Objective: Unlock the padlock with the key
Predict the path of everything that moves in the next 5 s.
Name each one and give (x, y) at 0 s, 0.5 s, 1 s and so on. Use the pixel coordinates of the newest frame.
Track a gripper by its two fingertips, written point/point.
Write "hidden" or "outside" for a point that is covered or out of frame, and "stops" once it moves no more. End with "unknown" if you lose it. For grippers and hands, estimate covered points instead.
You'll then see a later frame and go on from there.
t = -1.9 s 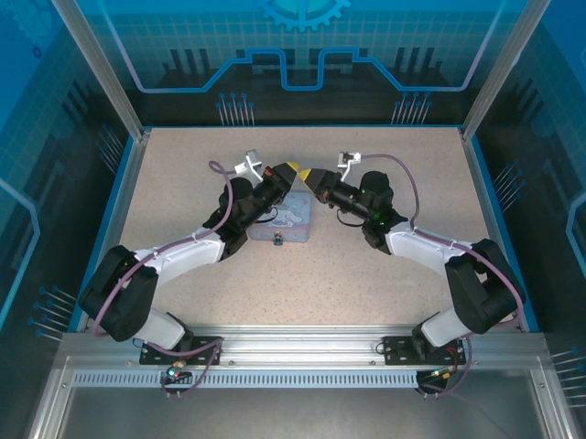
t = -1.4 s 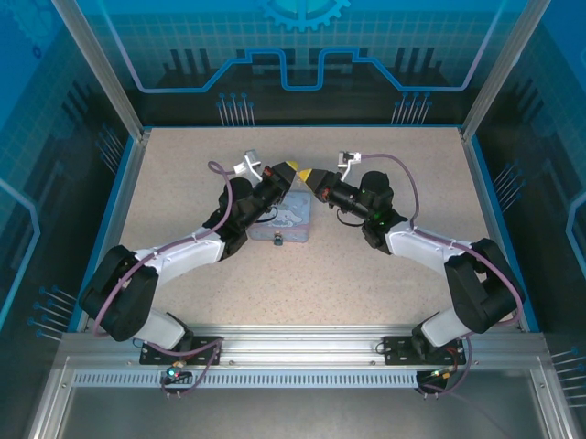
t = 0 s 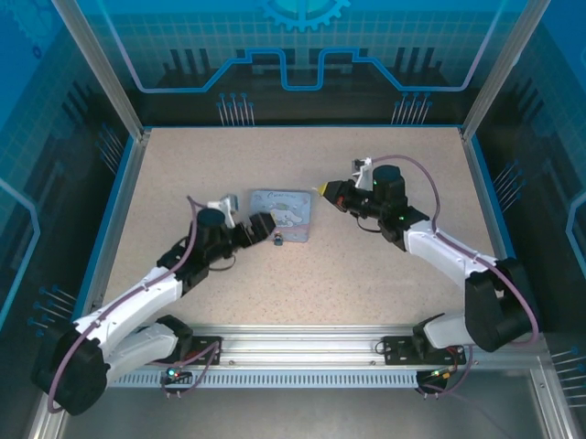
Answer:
small blue padlock: (278, 240) (278, 240) (278, 238) (278, 235) (278, 230) (278, 229) (278, 228) hidden hidden hidden (284, 226)
small silver key: (316, 189) (298, 196) (286, 204) stops
robot's left gripper: (252, 229)/(273, 219) (260, 254)/(286, 252) (266, 244)/(292, 247) (278, 234)/(303, 238) (280, 231)/(302, 230) (282, 231)/(298, 227) (285, 233)/(299, 230) (281, 231)/(292, 227) (282, 231)/(291, 228) (282, 231)/(289, 229) (284, 231)/(286, 231)
robot's right gripper: (321, 190)/(321, 190) (302, 193)/(302, 193) (287, 206)/(287, 206) (286, 201)/(286, 201) stops

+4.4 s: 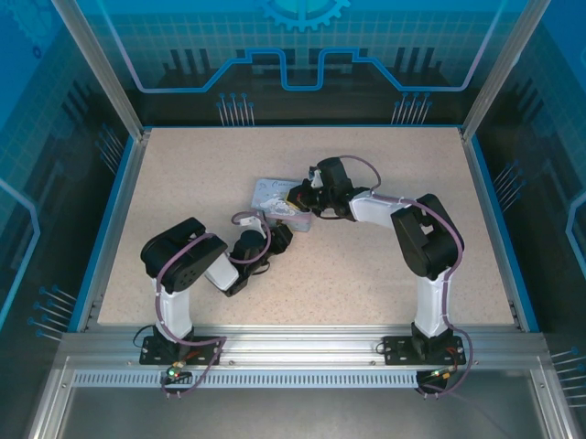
light blue tin box: (281, 205) (284, 205) (288, 206) (293, 207) (298, 205) (298, 205) (298, 203) (300, 200) (303, 201) stops
small blue padlock: hidden hidden (284, 226) hidden (295, 221) (296, 219) (298, 214) (302, 209) (308, 205) stops
small silver key: (284, 201) (285, 201) (294, 193) (316, 191) (329, 229) (323, 222) (317, 212) (315, 219) (319, 226) (324, 225) (325, 216)
robot's left gripper: (282, 231)/(289, 228) (284, 231)/(286, 230) (288, 229)/(290, 228) (290, 234)/(292, 233) (295, 232)/(297, 232) (296, 227)/(297, 226) (299, 219)/(300, 218) (300, 215)/(301, 213) (307, 208)/(307, 207) stops
robot's right gripper: (287, 200)/(287, 200) (287, 200)/(287, 200) (296, 189)/(296, 189) (320, 186)/(320, 186) (335, 233)/(335, 233) (328, 221)/(328, 221) (320, 209)/(320, 209) (321, 214)/(321, 214) (325, 228)/(325, 228) (328, 225)/(328, 225) (329, 215)/(329, 215)

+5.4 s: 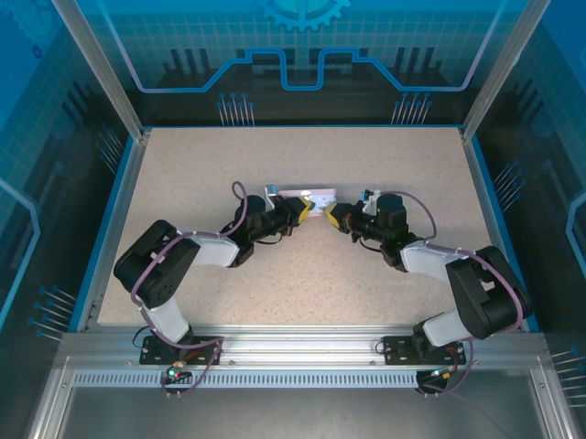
small silver key: (322, 211) (320, 210) (319, 209) (317, 208) (316, 207) (315, 207) (315, 207) (314, 207) (312, 206) stops
robot's right gripper: (327, 211)/(327, 211) (325, 211)/(325, 211) (323, 209)/(323, 209) (321, 208)/(321, 208) (321, 208)/(321, 208) (321, 208)/(321, 208) (320, 207)/(320, 207) (318, 207)/(318, 207) (317, 208)/(317, 208) (312, 205)/(312, 205) (308, 201)/(317, 215)

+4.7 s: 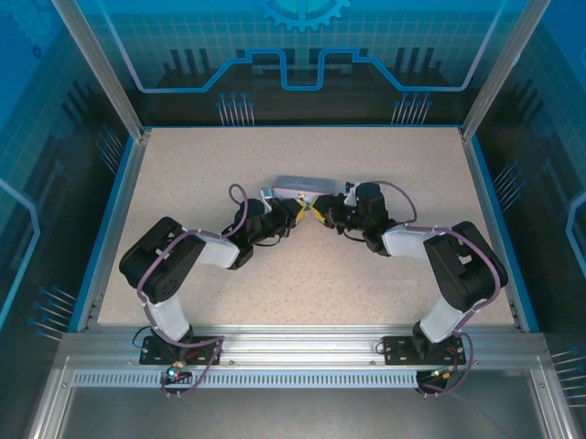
small silver key: (309, 207) (310, 210) (312, 214) hidden hidden hidden hidden hidden hidden hidden (311, 219)
robot's right gripper: (310, 205)/(312, 208) (314, 201)/(326, 216) (320, 209)/(335, 208) (316, 221)/(328, 214) (309, 226)/(322, 216) (309, 224)/(322, 214) (313, 218)/(328, 207) (314, 225)/(325, 215) (313, 227)/(324, 218) (314, 220)/(314, 220) (313, 219)/(328, 216)

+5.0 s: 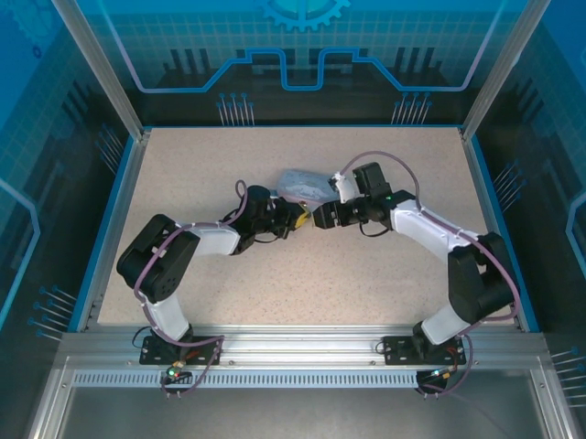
small blue padlock: (306, 211) (301, 219) (297, 227) (296, 225) (292, 211) (292, 211) (293, 211) (295, 213) (297, 214) (308, 220) (320, 228)
small silver key: (311, 219) (307, 228) (302, 237) hidden (287, 219) (287, 219) hidden hidden (294, 226) (304, 231) (316, 238)
robot's left gripper: (306, 215)/(306, 214) (303, 232)/(304, 231) (282, 241)/(296, 221) (252, 230)/(269, 210) (251, 230)/(268, 210) (256, 220)/(274, 200) (259, 206)/(277, 187) (259, 205)/(276, 185) (261, 205)/(278, 185) (260, 207)/(278, 188) (265, 210)/(292, 200)
robot's right gripper: (313, 219)/(328, 216) (302, 218)/(317, 222) (305, 220)/(320, 223) (296, 241)/(313, 244) (307, 197)/(323, 202) (303, 233)/(317, 236) (289, 220)/(301, 223) (290, 216)/(295, 217) (295, 219)/(295, 219) (316, 232)/(316, 232) (321, 234)/(321, 234)

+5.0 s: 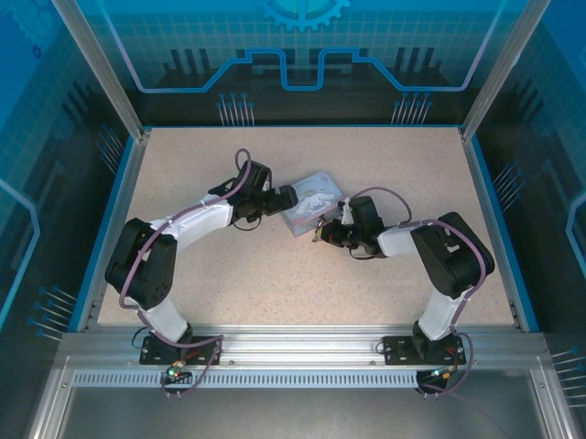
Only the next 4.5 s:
small blue padlock: (320, 228) (323, 226) (326, 225) (337, 225) (355, 226) (373, 226) (382, 228) stops
small silver key: (316, 238) (319, 236) (321, 234) (332, 233) (347, 233) (363, 233) (371, 234) stops
robot's left gripper: (265, 211)/(291, 201) (266, 217)/(295, 213) (268, 216)/(297, 212) (271, 214)/(300, 210) (274, 214)/(302, 210) (274, 214)/(302, 210) (260, 209)/(290, 203) (205, 194)/(236, 185) (180, 212)/(211, 207) (191, 208)/(221, 207)
robot's right gripper: (321, 234)/(321, 234) (323, 234)/(323, 234) (325, 231)/(325, 231) (331, 225)/(331, 225) (341, 222)/(341, 222) (369, 225)/(372, 229) (386, 217)/(402, 239) (413, 201)/(437, 223) (410, 212)/(442, 222) (383, 206)/(414, 204)

